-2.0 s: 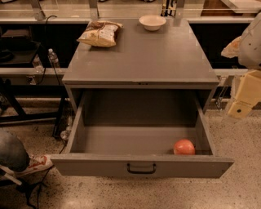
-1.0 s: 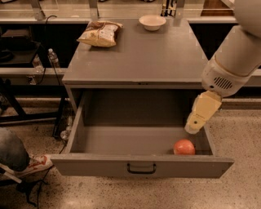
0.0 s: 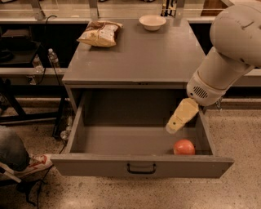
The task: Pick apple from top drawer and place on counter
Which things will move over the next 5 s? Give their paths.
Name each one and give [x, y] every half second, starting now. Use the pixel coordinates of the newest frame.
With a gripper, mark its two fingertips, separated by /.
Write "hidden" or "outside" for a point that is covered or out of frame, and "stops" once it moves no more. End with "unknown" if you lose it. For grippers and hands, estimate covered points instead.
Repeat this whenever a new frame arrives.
red apple: [184, 149] [184, 149] [184, 149] [184, 149] [184, 149] [184, 149] [184, 149] [178, 147] [177, 144] [179, 128] [180, 121]
robot gripper: [169, 131]/[203, 92] [164, 133]/[202, 103] [156, 138]/[200, 120] [154, 142]/[200, 131] [153, 143]/[200, 138] [155, 145]/[201, 142] [159, 148]/[199, 147] [167, 149]/[191, 146] [166, 146]/[187, 141] [169, 128]/[179, 122] [172, 122]/[178, 115]

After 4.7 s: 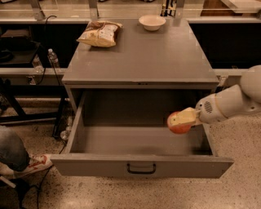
red apple: [179, 122] [181, 121] [187, 118] [197, 102] [204, 91] [206, 80] [202, 64] [195, 52] [186, 48] [176, 48] [169, 50]
robot gripper: [170, 122]/[177, 116] [173, 121]/[178, 114] [179, 118]/[183, 111] [191, 103]/[192, 96] [197, 92]/[198, 85] [199, 81]/[200, 74] [194, 67]/[195, 59] [186, 55]/[188, 47] [177, 52]/[179, 44] [167, 52]/[169, 44] [160, 54]/[163, 46]

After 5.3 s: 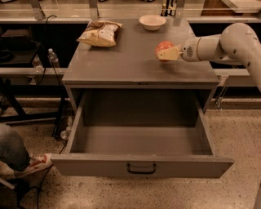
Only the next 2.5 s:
red apple: [165, 51] [163, 53] [162, 54] [162, 55] stops
robot gripper: [157, 56]/[159, 48] [155, 57]/[158, 49] [154, 58]/[157, 49] [160, 57]/[164, 46] [167, 56]/[171, 43] [172, 55]/[175, 41]

